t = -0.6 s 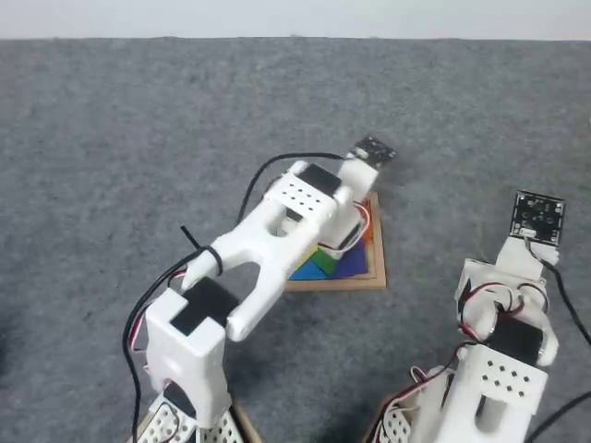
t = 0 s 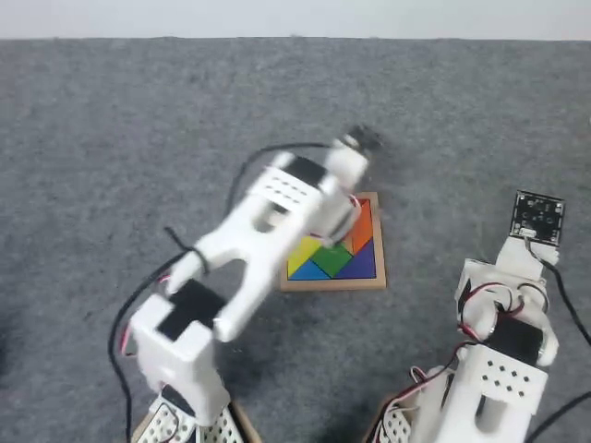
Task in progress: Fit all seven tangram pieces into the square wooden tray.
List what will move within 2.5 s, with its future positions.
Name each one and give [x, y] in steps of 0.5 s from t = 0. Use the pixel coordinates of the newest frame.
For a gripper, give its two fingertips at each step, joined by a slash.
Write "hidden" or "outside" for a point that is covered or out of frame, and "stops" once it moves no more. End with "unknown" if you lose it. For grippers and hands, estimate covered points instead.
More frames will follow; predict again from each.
left gripper: [347, 196]/[337, 189] [258, 211]/[249, 210] [219, 228]/[212, 228] [217, 236]/[211, 236] stops
right gripper: [501, 281]/[489, 279] [473, 278]/[462, 277] [454, 283]/[443, 283] [447, 290]/[436, 290] [444, 294]/[433, 295] [441, 299]/[430, 300]

